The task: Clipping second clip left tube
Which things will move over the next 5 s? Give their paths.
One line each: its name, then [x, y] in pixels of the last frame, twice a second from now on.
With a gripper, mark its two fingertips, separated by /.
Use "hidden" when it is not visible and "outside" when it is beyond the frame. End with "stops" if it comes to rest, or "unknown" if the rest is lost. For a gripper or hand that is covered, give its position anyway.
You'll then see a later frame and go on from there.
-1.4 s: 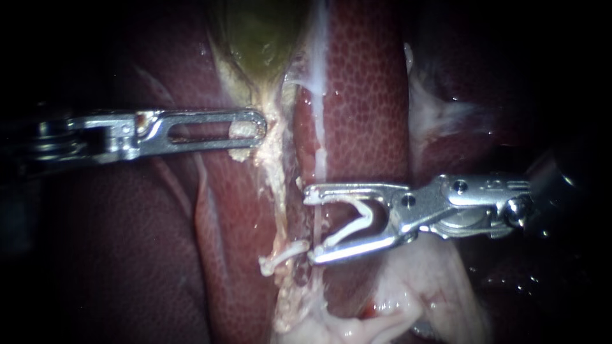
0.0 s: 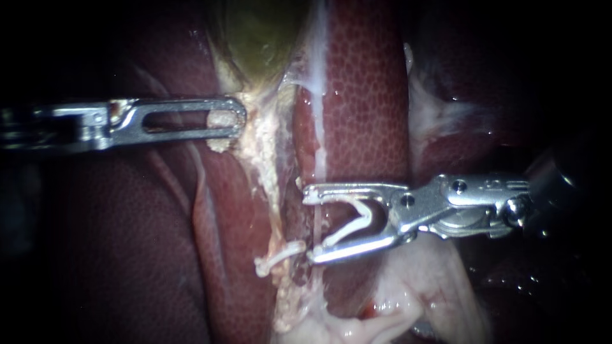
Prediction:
white surgical clip: [341, 220] [341, 220] [341, 220] [324, 225] [305, 229] [280, 230] [270, 231] [264, 234] [249, 248] [237, 256] [237, 256]
white surgical clip: [278, 258] [252, 249] [246, 245] [246, 245] [246, 245] [246, 245] [244, 245] [243, 246] [237, 254] stops
pale tissue tube: [271, 197] [240, 185] [230, 182] [230, 182] [230, 182] [230, 182] [229, 183] stops
left gripper: [245, 116]/[243, 122] [204, 85]/[203, 93] [191, 77]/[190, 85] [191, 78]/[190, 86] [191, 79]/[190, 86] [191, 80]/[190, 87] [191, 80]/[190, 88] [191, 80]/[190, 88] [195, 82]/[194, 90] [201, 84]/[200, 92] [202, 85]/[201, 93]
right gripper: [304, 193]/[310, 258] [304, 193]/[310, 258] [304, 193]/[310, 258] [289, 198]/[293, 262] [271, 203]/[275, 266] [249, 205]/[250, 266] [240, 206]/[241, 266] [235, 209]/[234, 269] [218, 226]/[221, 283] [205, 234]/[208, 290] [204, 235]/[208, 290]

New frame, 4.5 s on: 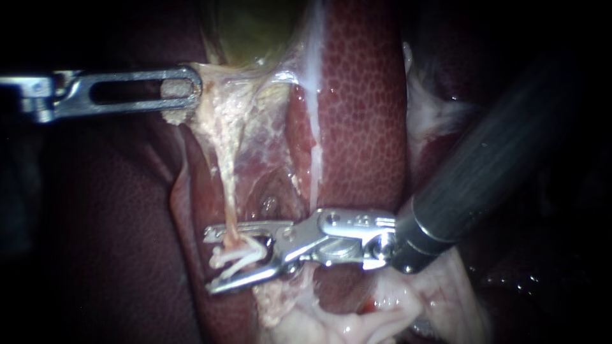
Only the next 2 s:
right gripper: [205, 234]/[208, 290] [204, 235]/[208, 290] [203, 241]/[206, 279] [203, 247]/[204, 269] [203, 250]/[203, 263]

